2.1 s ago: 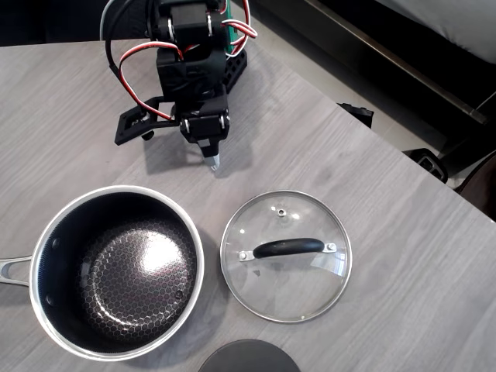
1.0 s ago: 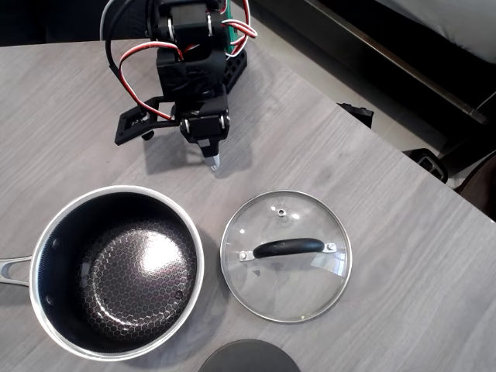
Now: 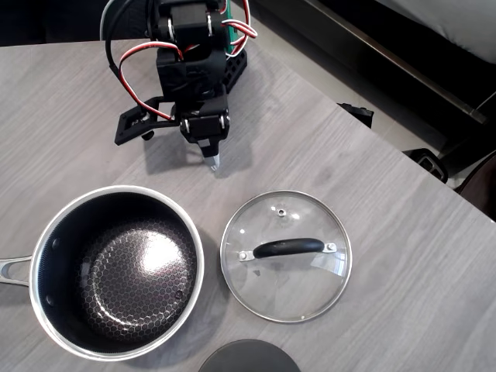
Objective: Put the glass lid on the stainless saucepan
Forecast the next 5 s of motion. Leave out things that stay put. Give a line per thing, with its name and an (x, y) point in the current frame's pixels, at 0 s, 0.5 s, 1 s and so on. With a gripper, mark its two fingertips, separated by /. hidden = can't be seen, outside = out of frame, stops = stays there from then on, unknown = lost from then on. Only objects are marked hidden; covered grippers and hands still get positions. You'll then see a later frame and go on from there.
glass lid with black handle: (286, 256) (286, 256) (286, 256) (286, 256) (286, 256) (286, 256) (286, 256) (286, 256) (292, 253) (286, 239) (193, 236)
gripper: (214, 164)/(214, 164) (214, 164)/(214, 164) (214, 164)/(214, 164) (209, 164)/(209, 164) (244, 163)/(244, 163) (297, 217)/(299, 223) (289, 235)/(294, 261) (289, 239)/(293, 263) (292, 240)/(292, 242) (327, 220)/(328, 221) (166, 240)/(165, 242)

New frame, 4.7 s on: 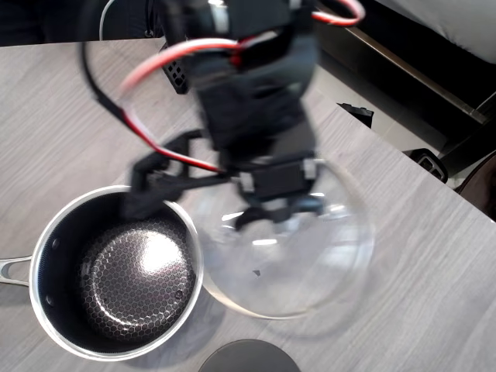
glass lid with black handle: (279, 232) (135, 239) (128, 258) (122, 271) (114, 273) stops
gripper: (286, 224)/(287, 226) (131, 238)/(130, 240) (110, 270)/(109, 271) (106, 281)/(105, 283) (98, 280)/(97, 282) (103, 283)/(102, 284) (101, 281)/(92, 298) (110, 231)/(100, 248) (158, 171)/(154, 180) (202, 159)/(202, 159) (213, 164)/(213, 165)

